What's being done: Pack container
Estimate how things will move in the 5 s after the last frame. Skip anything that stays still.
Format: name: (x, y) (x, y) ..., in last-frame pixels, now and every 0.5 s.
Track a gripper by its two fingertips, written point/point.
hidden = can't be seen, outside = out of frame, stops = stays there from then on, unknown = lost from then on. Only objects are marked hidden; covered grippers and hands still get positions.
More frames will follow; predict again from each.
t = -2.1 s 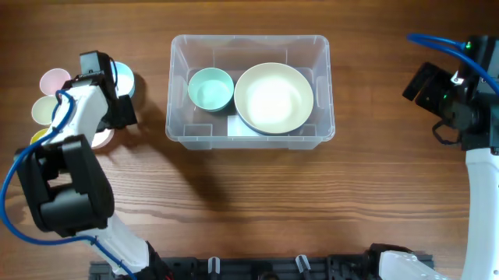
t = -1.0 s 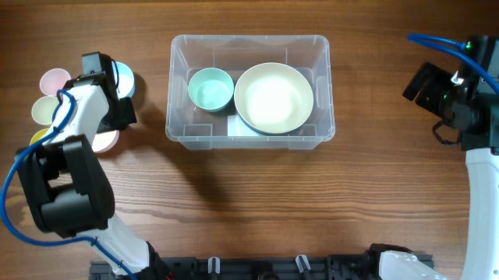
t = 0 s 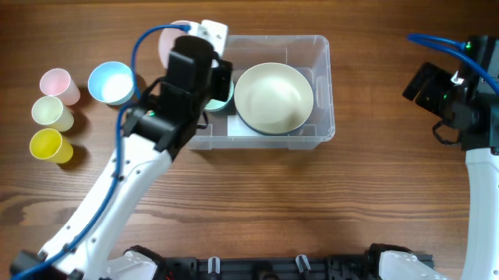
pink bowl: (184, 47) (199, 67) (209, 85) stops
blue bowl: (111, 83) (111, 83) (111, 83) (111, 83) (111, 83) hidden hidden hidden (108, 92) hidden (179, 54)
robot's left gripper: (217, 57)/(217, 57) (231, 75)/(232, 75) (210, 73)/(233, 80) (159, 50)/(191, 54) (89, 73)/(123, 68) (99, 81)/(131, 79) (113, 89)/(141, 88) (126, 89)/(129, 89) (128, 89)/(128, 89) (149, 45)/(149, 45) (211, 66)/(211, 66)

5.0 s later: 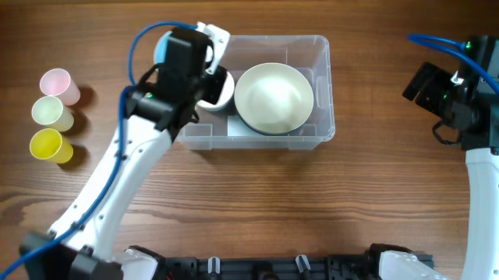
blue bowl: (179, 54) (200, 73) (205, 80) (211, 87) stops
robot's left gripper: (211, 66)/(211, 66) (224, 81)/(224, 81) (214, 74)/(239, 87) (162, 64)/(193, 69) (34, 121)/(67, 101) (37, 149)/(61, 128) (52, 148)/(75, 131) (61, 143)/(72, 135) (67, 140)/(68, 140) (63, 121)/(63, 121) (149, 70)/(149, 70)

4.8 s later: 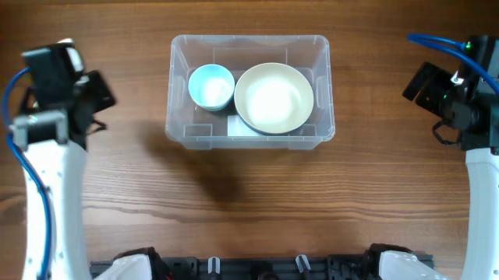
yellow cup: hidden (203, 74) hidden hidden (219, 119) stops
robot's left gripper: (98, 85)/(98, 85) (214, 80)/(214, 80) (221, 107)/(222, 107) (223, 115)/(224, 115) (227, 112)/(231, 114) (222, 109)/(233, 113) (146, 77)/(168, 77) (27, 104)/(49, 92) (39, 110)/(57, 101) (52, 111)/(69, 104) (60, 113)/(70, 109)

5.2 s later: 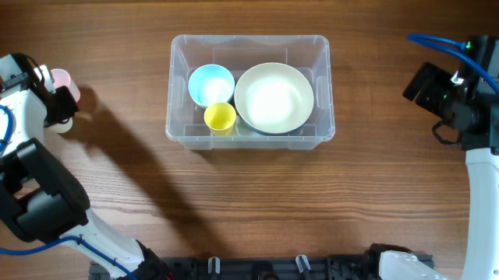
pale green cup: (52, 115) (49, 117) (45, 110) hidden hidden (218, 103) (221, 114) stops
robot's left gripper: (62, 113)/(69, 110) (67, 114)/(67, 114) (66, 93)/(66, 93) (173, 64)/(173, 64) (232, 100)/(232, 100) (232, 109)/(232, 109) (228, 109)/(230, 111) (214, 103)/(231, 111) (141, 77)/(161, 78) (59, 80)/(83, 72) (51, 85)/(76, 76)

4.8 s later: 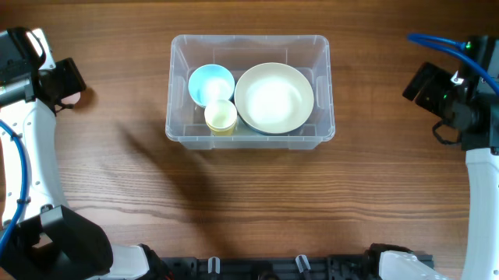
robot's left gripper: (50, 83)/(75, 74) (51, 86)/(77, 77) (51, 82)/(78, 73) (54, 80)/(80, 74) (62, 81)/(83, 78) (71, 84)/(81, 82) (76, 83)/(76, 83) (77, 76)/(77, 76) (126, 41)/(126, 41) (205, 79)/(205, 79) (224, 99)/(224, 99)

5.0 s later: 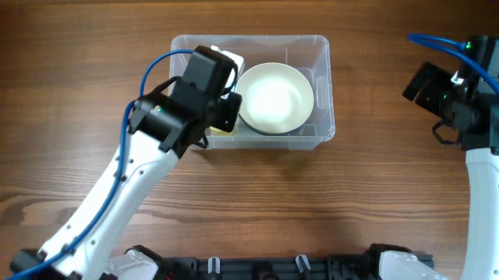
robot's left gripper: (224, 99)/(224, 99) (236, 111)/(236, 111) (219, 104)/(246, 115) (119, 75)/(159, 66) (69, 92)/(109, 72) stops
robot's right gripper: (418, 82)/(464, 105) (418, 82)/(464, 105) (418, 82)/(464, 105) (418, 82)/(464, 105) (418, 82)/(464, 105) (418, 82)/(464, 105) (418, 82)/(464, 105) (436, 60)/(484, 87) (441, 130)/(487, 141) (383, 131)/(422, 134) (368, 136)/(406, 137)

